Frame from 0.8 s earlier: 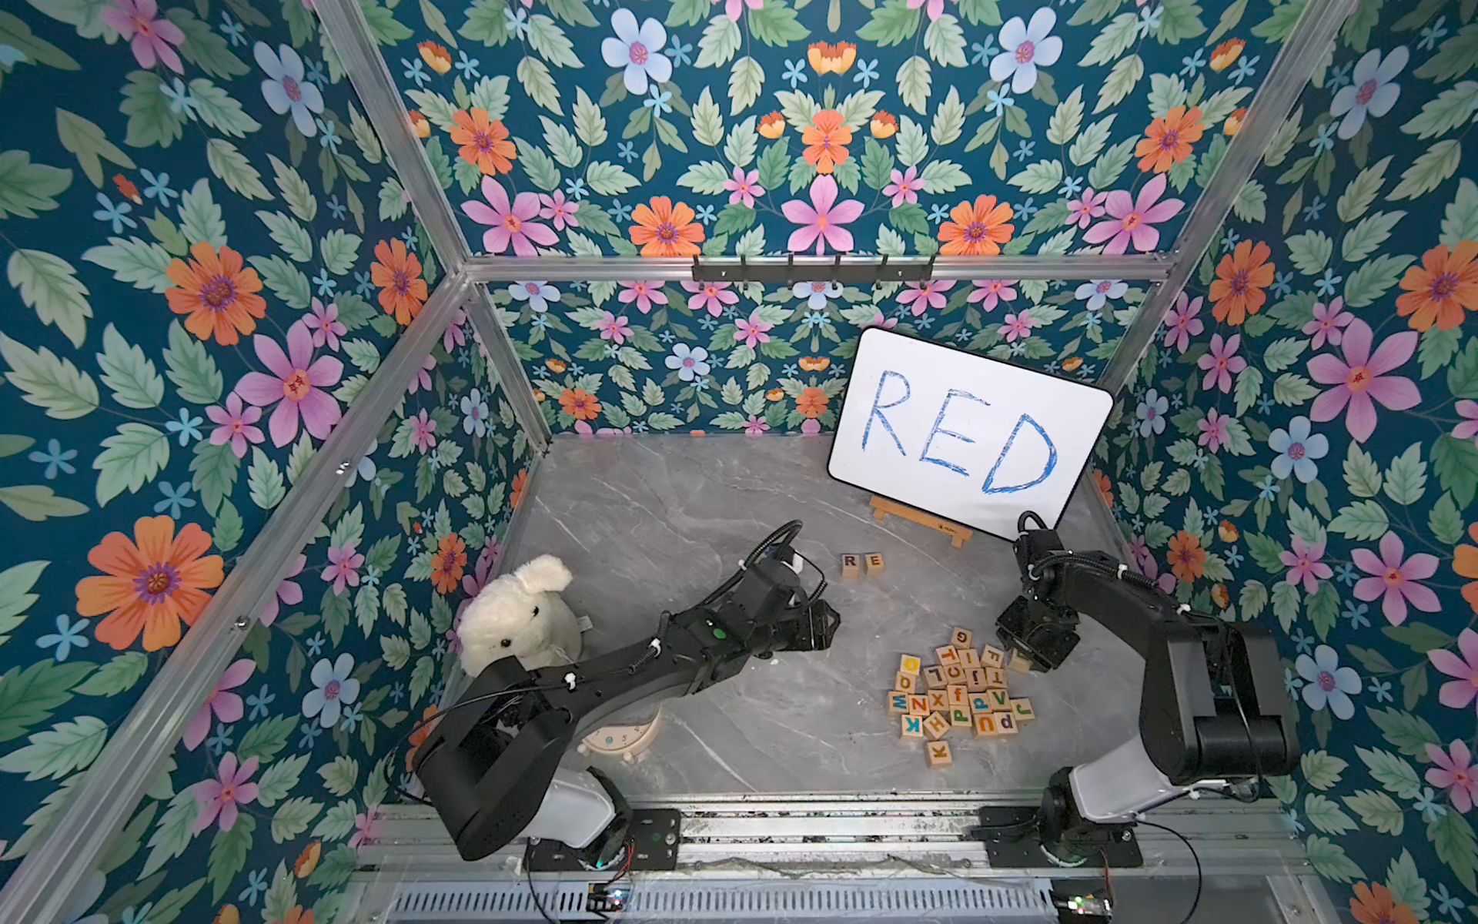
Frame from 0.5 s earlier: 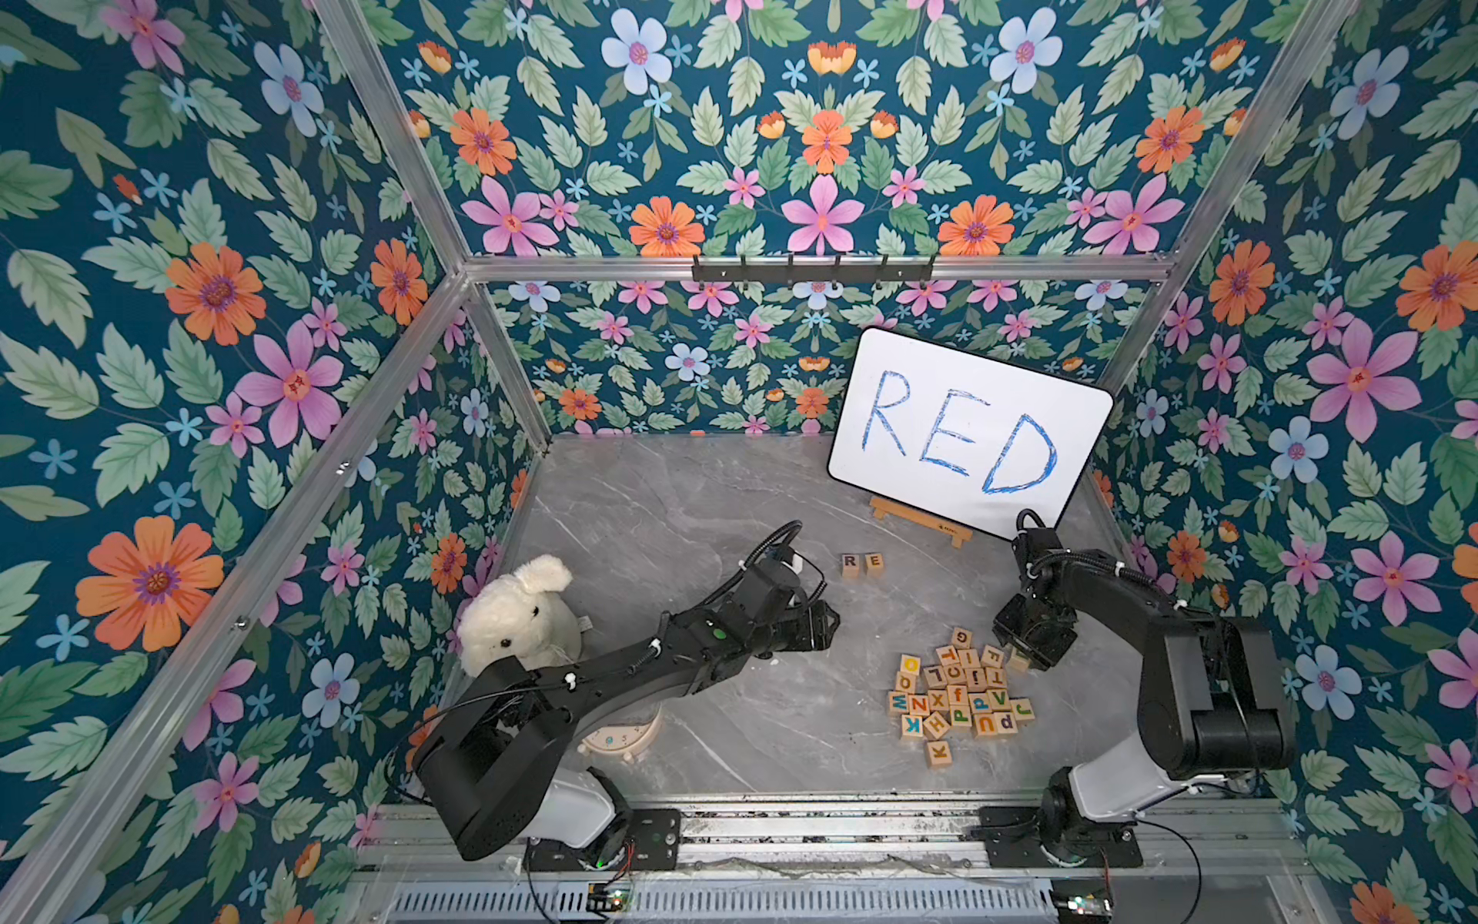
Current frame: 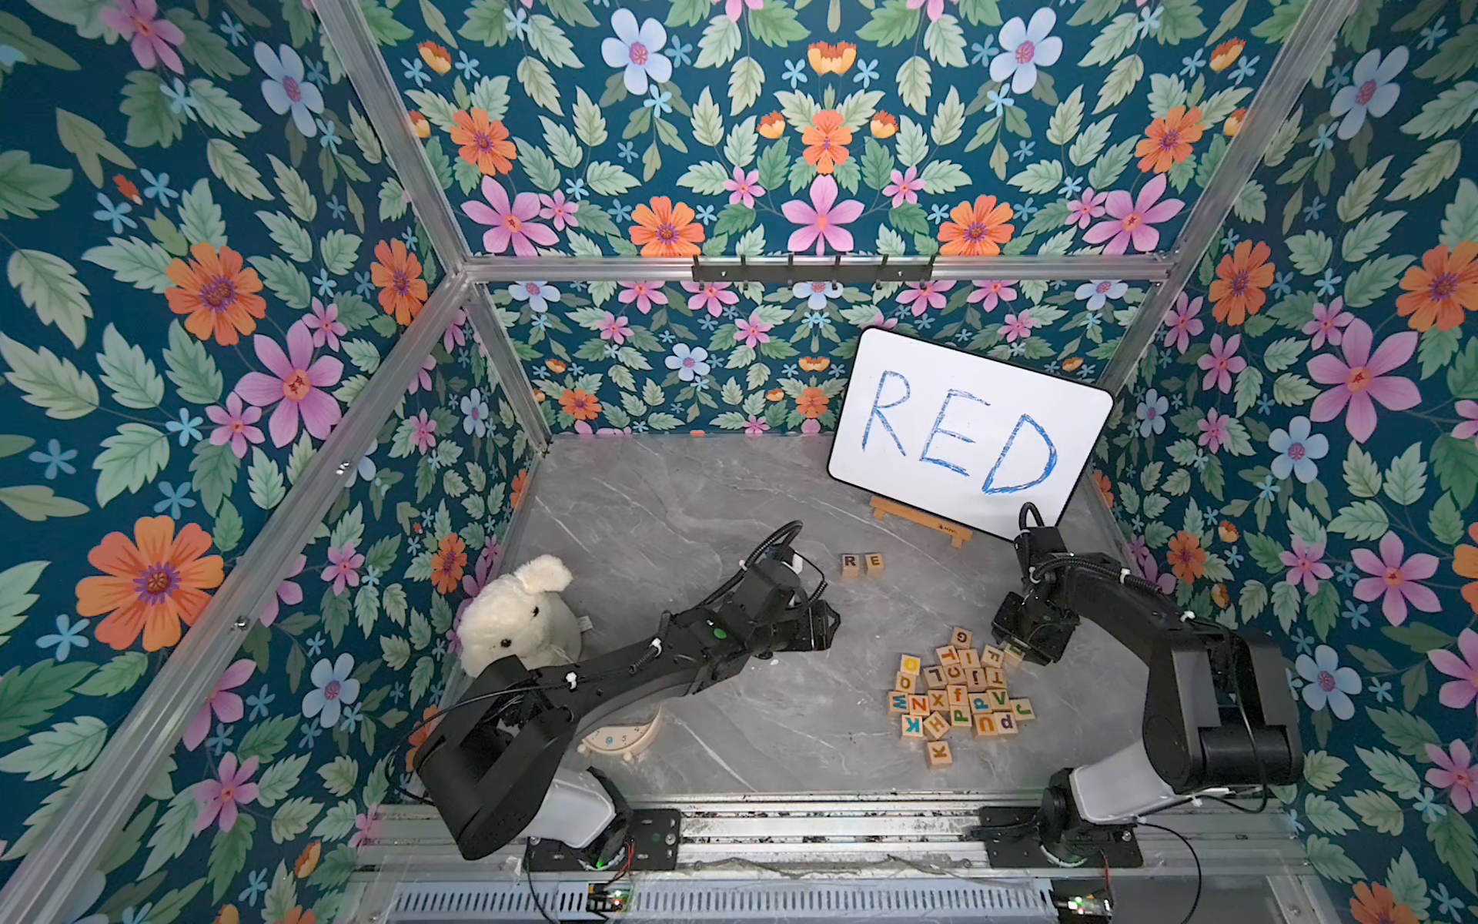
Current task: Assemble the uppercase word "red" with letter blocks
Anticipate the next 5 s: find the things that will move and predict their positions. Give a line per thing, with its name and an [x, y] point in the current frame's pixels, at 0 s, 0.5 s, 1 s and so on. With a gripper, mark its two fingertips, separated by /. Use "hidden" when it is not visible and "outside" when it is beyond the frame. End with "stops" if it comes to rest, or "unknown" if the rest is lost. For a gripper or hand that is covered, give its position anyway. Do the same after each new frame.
wooden letter D block: [1012, 654] [1012, 654] [1008, 642] [968, 605] hidden hidden hidden hidden hidden [898, 561] [898, 561]
robot's left gripper: [801, 621]/[838, 620] [797, 621]/[835, 619] [778, 608]/[818, 606] [762, 599]/[802, 597] [758, 595]/[799, 593] [754, 592]/[796, 591] [754, 595]/[795, 594] [755, 600]/[796, 599] [757, 598]/[799, 597] [763, 594]/[805, 594] [833, 596]/[873, 599]
robot's right gripper: [1001, 642]/[1025, 656] [1004, 646]/[1021, 657] [1013, 635]/[1028, 648] [970, 594]/[980, 611] [919, 558]/[926, 573] [908, 569]/[913, 584] [906, 563]/[909, 578] [901, 555]/[904, 571] [898, 552]/[903, 576] [908, 519]/[917, 552] [997, 561]/[1014, 588]

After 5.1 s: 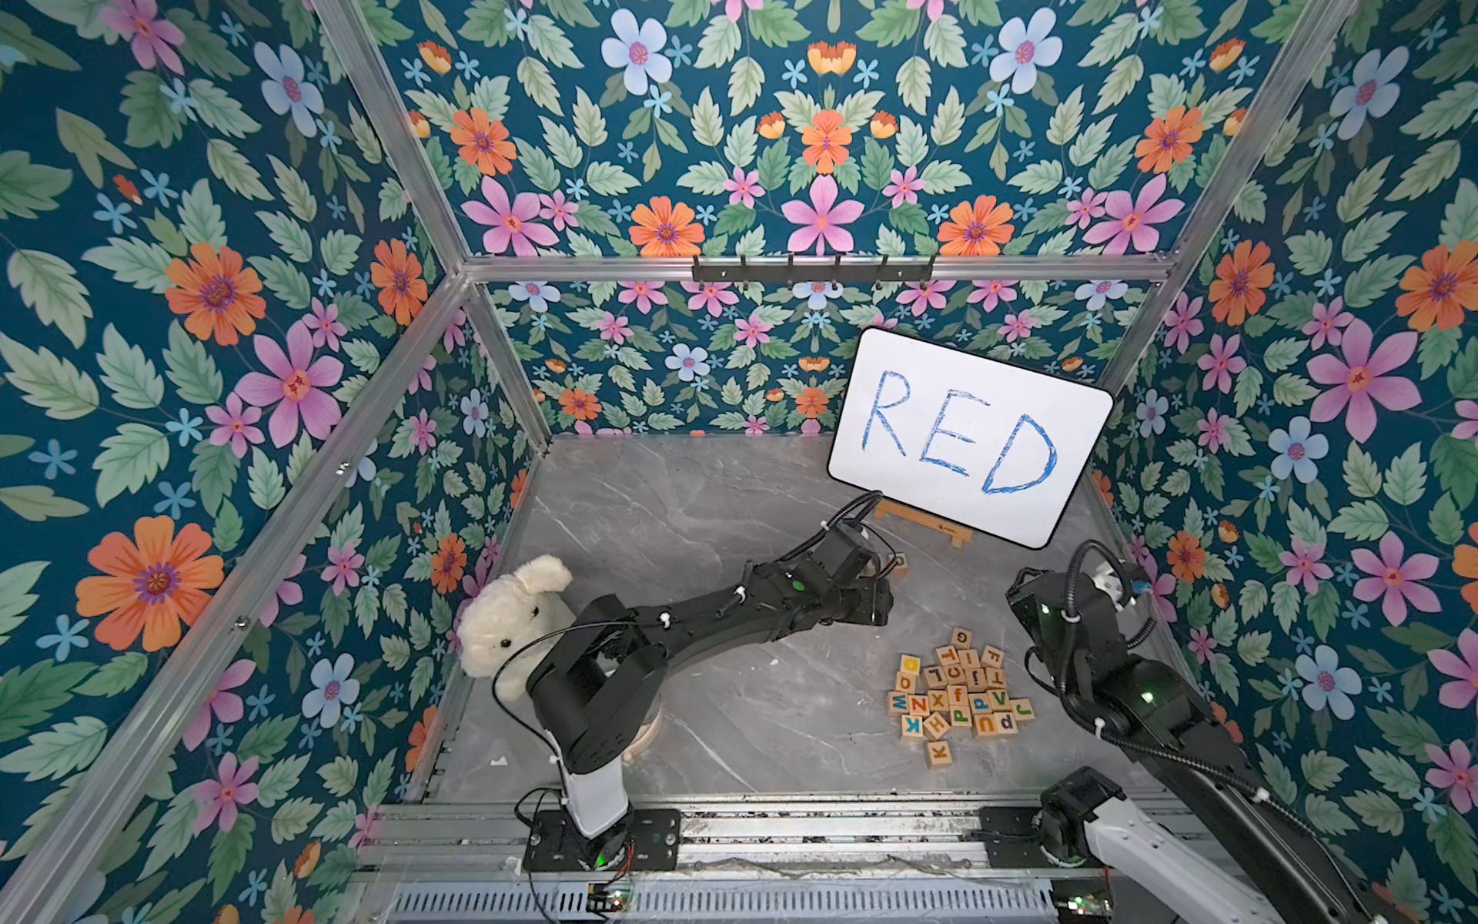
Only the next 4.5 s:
robot's left gripper: [851, 598]/[891, 601] [868, 595]/[912, 597] [839, 500]/[900, 515] [719, 497]/[779, 506] [603, 542]/[661, 528] [588, 570]/[646, 558] [588, 569]/[645, 556] [593, 564]/[650, 556] [569, 574]/[627, 561] [572, 570]/[629, 558]
robot's right gripper: [1022, 571]/[1040, 597] [1068, 581]/[1093, 604] [1060, 550]/[1097, 566] [1017, 543]/[1081, 559] [1000, 552]/[1057, 566] stops

